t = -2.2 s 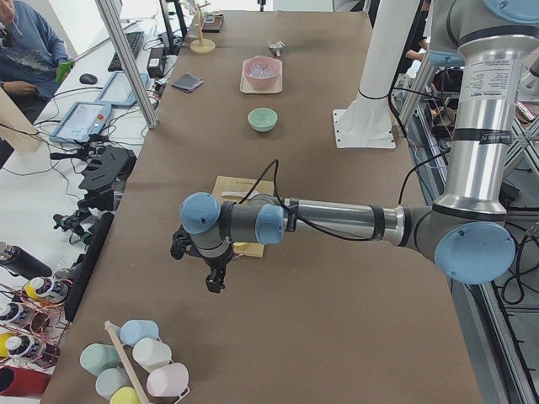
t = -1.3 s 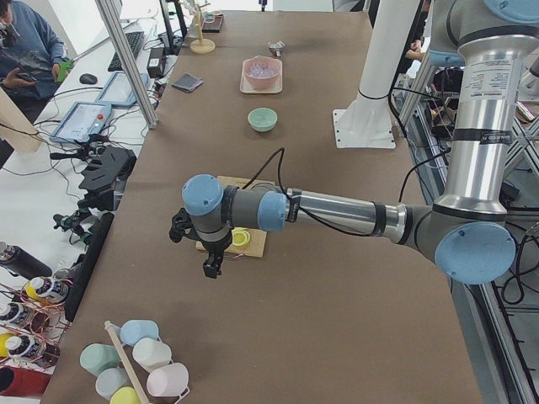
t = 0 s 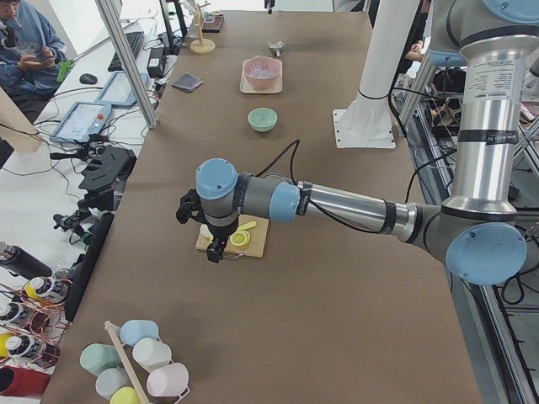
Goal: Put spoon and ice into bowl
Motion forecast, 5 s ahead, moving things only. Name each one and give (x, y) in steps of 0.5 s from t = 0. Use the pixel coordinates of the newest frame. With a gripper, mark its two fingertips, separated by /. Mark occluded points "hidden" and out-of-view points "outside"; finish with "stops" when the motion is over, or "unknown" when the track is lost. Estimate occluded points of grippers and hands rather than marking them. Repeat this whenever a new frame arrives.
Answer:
clear ice cube: (260, 72) (260, 72) (260, 72) (260, 72) (260, 72) (260, 72) (260, 72) (260, 71) (260, 71) (261, 81) (263, 93)
left gripper: (211, 260)/(216, 263) (211, 259)/(216, 262) (211, 258)/(216, 261) (211, 258)/(216, 260) (210, 258)/(216, 260) (210, 258)/(216, 260) (209, 258)/(216, 260) (209, 258)/(216, 261) (210, 256)/(216, 258) (214, 235)/(220, 236) (218, 216)/(223, 217)
right gripper: (269, 14)/(271, 14) (264, 23)/(267, 23) (260, 32)/(263, 32) (262, 50)/(264, 50) (262, 63)/(265, 63) (261, 67)/(264, 67) (260, 71)/(263, 71) (259, 72)/(261, 72) (258, 72)/(261, 72) (260, 82)/(263, 83) (262, 94)/(265, 95)

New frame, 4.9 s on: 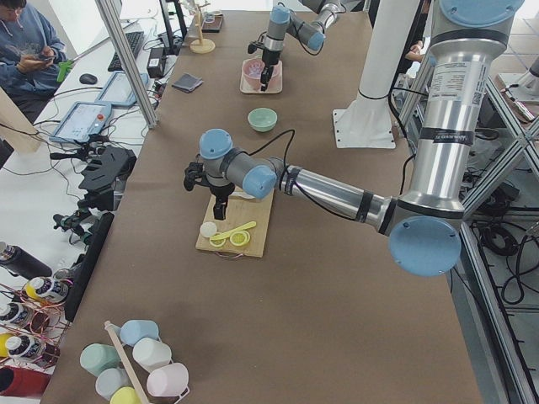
white spoon: (242, 194) (242, 194) (242, 194) (241, 192) (241, 190) (246, 163) (252, 129) (256, 114) (256, 121) stops
clear ice cube: (263, 89) (264, 107) (264, 116) (263, 120) (263, 123) (263, 124) (263, 124) hidden hidden hidden hidden
left gripper: (216, 219)/(222, 220) (222, 208)/(227, 210) (226, 201)/(231, 203) (230, 196)/(235, 199) (233, 191)/(238, 194) (242, 163)/(245, 166) (251, 129)/(253, 132) (256, 112)/(257, 115) (236, 141)/(239, 144) (211, 174)/(215, 176) (187, 215)/(193, 217)
right gripper: (262, 90)/(264, 91) (263, 108)/(266, 108) (263, 111)/(265, 112) (261, 106)/(263, 107) (259, 101)/(261, 102) (259, 82)/(261, 83) (259, 60)/(262, 61) (258, 48)/(261, 49) (256, 42)/(258, 43) (254, 31)/(256, 32) (251, 20)/(253, 21)

